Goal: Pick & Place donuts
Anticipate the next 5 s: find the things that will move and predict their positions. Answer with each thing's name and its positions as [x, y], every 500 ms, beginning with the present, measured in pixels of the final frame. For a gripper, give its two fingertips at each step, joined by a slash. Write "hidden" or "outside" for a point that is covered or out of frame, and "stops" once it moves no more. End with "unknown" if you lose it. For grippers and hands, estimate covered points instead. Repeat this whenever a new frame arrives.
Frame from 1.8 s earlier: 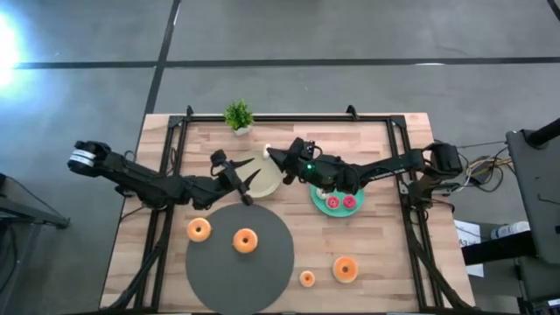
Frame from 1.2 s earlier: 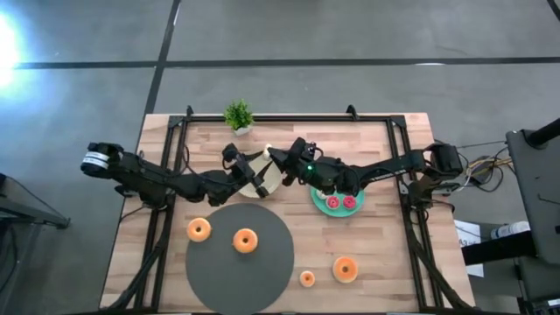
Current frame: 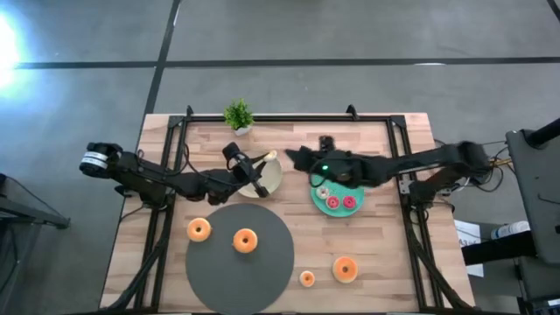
small yellow donut: [270, 156] [295, 168] [317, 178] [329, 179] [330, 173] hidden [328, 182] stops
robot's left gripper: [270, 154]/[270, 154] [293, 164]/[293, 164] [319, 179]/[319, 179] [329, 175]/[329, 175] [328, 171]/[327, 174] [324, 169]/[323, 173] [321, 179]/[320, 183] [315, 173]/[315, 177] [269, 203]/[268, 207] [235, 218]/[235, 222] [242, 218]/[241, 222]
robot's right gripper: [285, 151]/[288, 153] [328, 150]/[332, 150] [333, 149]/[336, 149] [344, 140]/[347, 140] [348, 139]/[351, 139] [348, 139]/[351, 139] [348, 139]/[351, 139] [348, 140]/[351, 140] [336, 159]/[339, 158] [319, 177]/[324, 176] [324, 248]/[327, 243]

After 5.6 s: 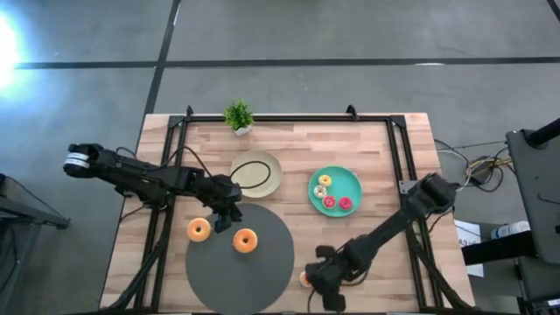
small blue-iced donut: [307, 279] [307, 278] [304, 275] [304, 276] hidden hidden [303, 172] [299, 168] [300, 164] [302, 164] [307, 167]
robot's left gripper: [242, 216]/[242, 220] [242, 217]/[242, 220] [241, 217]/[241, 220] [241, 217]/[241, 220] [242, 217]/[241, 220] [260, 189]/[261, 194] [277, 171]/[279, 176] [290, 169]/[293, 174] [294, 163]/[298, 172] [297, 160]/[301, 168] [299, 164]/[299, 164]
robot's right gripper: [319, 289]/[319, 283] [314, 294]/[312, 284] [309, 288]/[307, 278] [305, 286]/[304, 279] [300, 264]/[300, 264] [297, 197]/[297, 197] [305, 167]/[305, 167] [302, 166]/[302, 166] [303, 161]/[303, 161] stops

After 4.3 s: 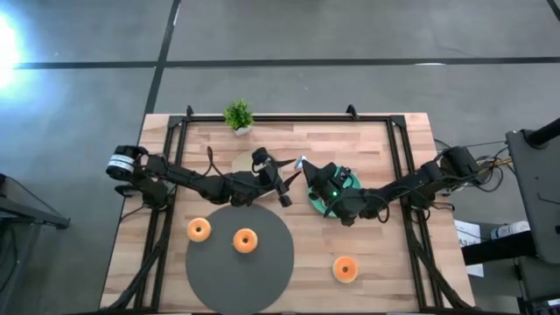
small blue-iced donut: [300, 163] [305, 166] [310, 169] [323, 178] hidden hidden hidden [332, 187] stops
robot's left gripper: [296, 160]/[300, 169] [298, 164]/[299, 165] [297, 162]/[297, 162] [320, 178]/[320, 178] [342, 181]/[342, 181] [336, 177]/[336, 179] [330, 179]/[329, 185] [303, 185]/[302, 191] [265, 192]/[265, 198] [255, 193]/[256, 199] [254, 196]/[254, 202]
robot's right gripper: [303, 161]/[303, 161] [303, 162]/[303, 162] [319, 161]/[319, 161] [328, 159]/[333, 157] [350, 140]/[357, 138] [360, 137]/[366, 135] [362, 136]/[368, 134] [358, 141]/[364, 138] [339, 227]/[344, 219] [352, 269]/[358, 263] [346, 286]/[348, 277]

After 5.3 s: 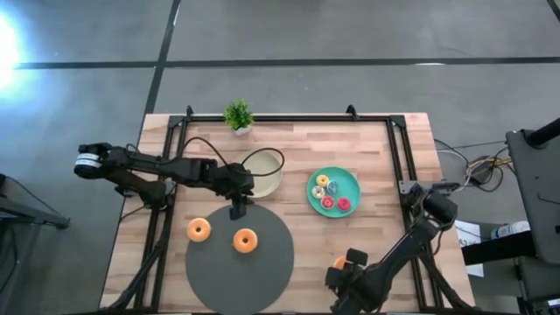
large chocolate-iced donut: [346, 270] [345, 268] [341, 260] [329, 218] [314, 164] [304, 159] [298, 157] [298, 155] [296, 153] [293, 153] [292, 153]
robot's left gripper: [254, 196]/[254, 202] [254, 196]/[254, 202] [253, 197]/[254, 203] [265, 191]/[265, 198] [275, 165]/[278, 172] [284, 165]/[287, 172] [284, 157]/[288, 164] [283, 155]/[289, 166] [288, 156]/[293, 167] [287, 151]/[292, 159] [288, 153]/[288, 154]
robot's right gripper: [343, 285]/[345, 276] [340, 282]/[342, 274] [336, 269]/[336, 269] [332, 210]/[332, 210] [318, 163]/[318, 163] [302, 160]/[302, 160] [303, 157]/[303, 158] [303, 154]/[303, 154] [300, 153]/[300, 153] [299, 154]/[299, 154] [295, 159]/[297, 161]

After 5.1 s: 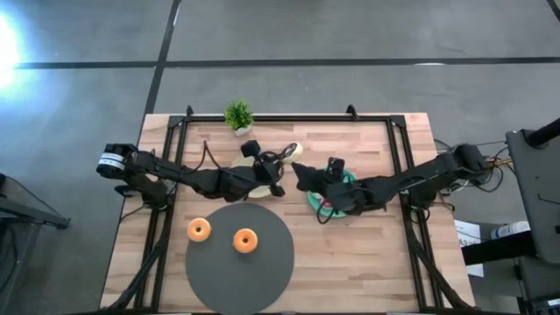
large chocolate-iced donut: [291, 153] [266, 168] [261, 179] [256, 178] [256, 178] [257, 181] [259, 184] stops
robot's left gripper: [285, 153]/[286, 154] [261, 168]/[262, 169] [251, 174]/[251, 174] [249, 178]/[249, 183] [253, 182]/[254, 189] [244, 180]/[244, 188] [233, 174]/[233, 183] [209, 214]/[208, 222] [194, 231]/[194, 240] [197, 232]/[197, 241] [203, 231]/[203, 234]
robot's right gripper: [293, 163]/[298, 165] [314, 172]/[323, 169] [314, 172]/[322, 169] [314, 172]/[322, 169] [314, 172]/[323, 168] [314, 172]/[322, 169] [314, 173]/[322, 170] [308, 195]/[315, 189] [299, 205]/[307, 198] stops

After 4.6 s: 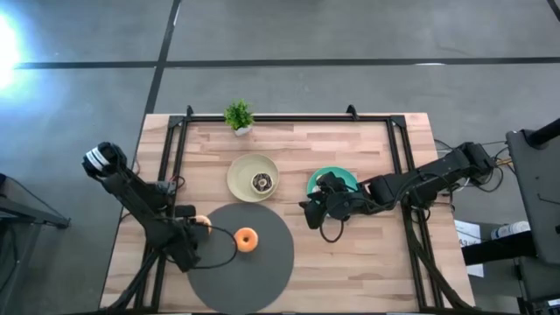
large pink-iced donut: [200, 227] [205, 224] [214, 219] [221, 217] [227, 225] [230, 227] [231, 226] [234, 222] [242, 187] hidden hidden
robot's left gripper: [198, 231]/[198, 240] [204, 231]/[204, 232] [211, 230]/[211, 230] [217, 220]/[217, 220] [219, 230]/[219, 230] [222, 228]/[222, 228] [224, 228]/[224, 228] [229, 219]/[228, 220] [229, 213]/[228, 217] [227, 198]/[226, 202] [226, 198]/[226, 202]
robot's right gripper: [300, 203]/[307, 196] [300, 203]/[307, 196] [288, 204]/[293, 193] [262, 210]/[263, 196] [247, 218]/[246, 203] [238, 227]/[234, 213] [238, 228]/[234, 214] [237, 220]/[236, 215] [248, 198]/[248, 197] [246, 168]/[246, 168] [247, 163]/[248, 162]

